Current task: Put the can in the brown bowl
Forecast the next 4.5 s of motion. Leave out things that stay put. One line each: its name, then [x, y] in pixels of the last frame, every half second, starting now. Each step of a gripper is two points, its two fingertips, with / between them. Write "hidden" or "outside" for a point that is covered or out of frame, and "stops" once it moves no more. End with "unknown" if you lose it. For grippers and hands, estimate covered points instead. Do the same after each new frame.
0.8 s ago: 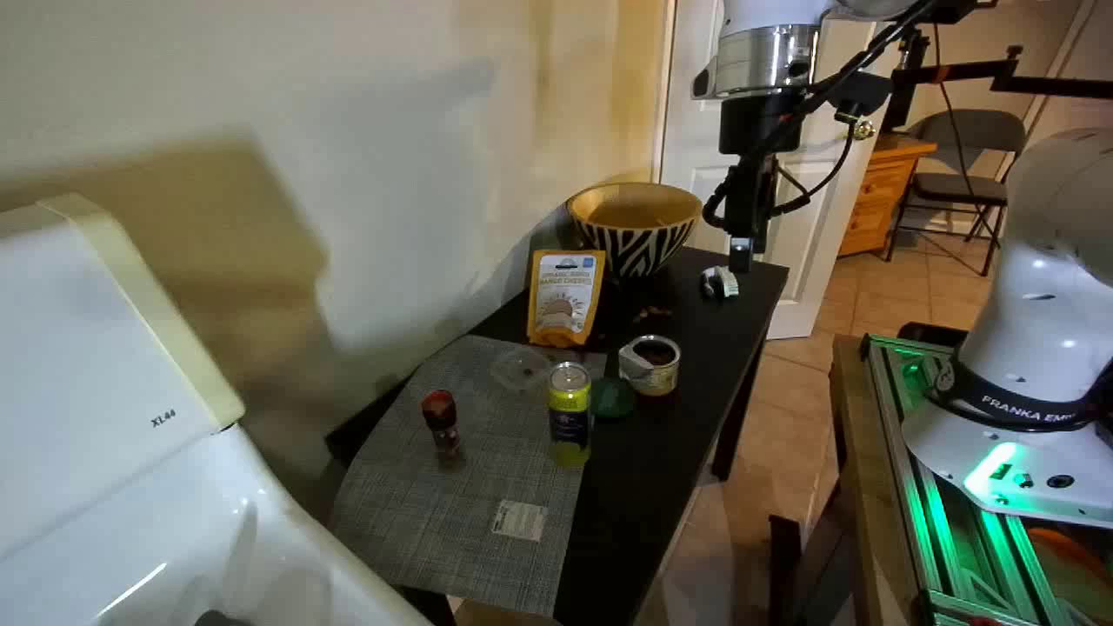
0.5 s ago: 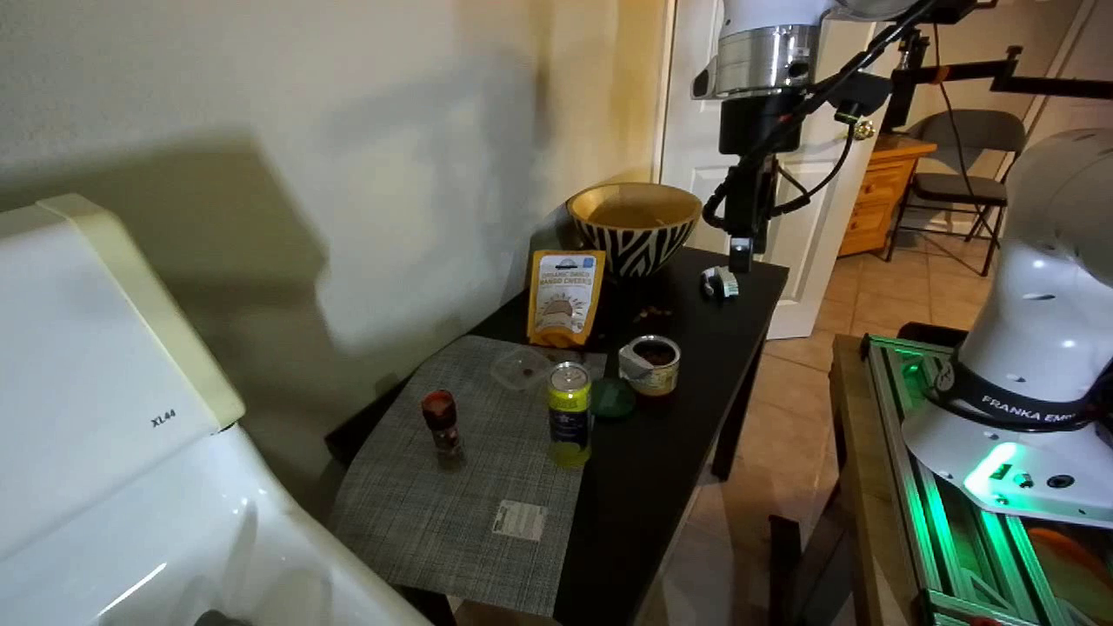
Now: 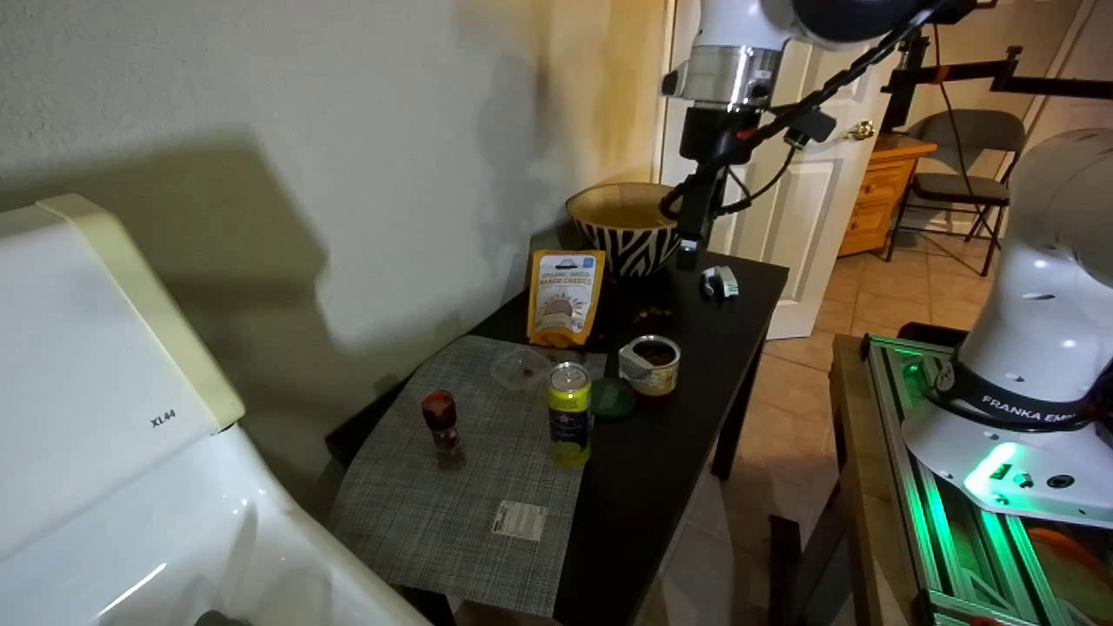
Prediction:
yellow drink can: [570, 414] [570, 414] [570, 414] [569, 413] [558, 395] [540, 331] [578, 240] [615, 155] [632, 166] [636, 199]
gripper: [699, 249]/[687, 269] [628, 324]/[632, 359] [570, 347]/[580, 390] [560, 363]/[568, 403] [561, 376]/[566, 405] [525, 276]/[519, 299] [566, 150]/[550, 162] [626, 131]/[606, 139] [647, 144]/[624, 148] [648, 184]/[625, 187]

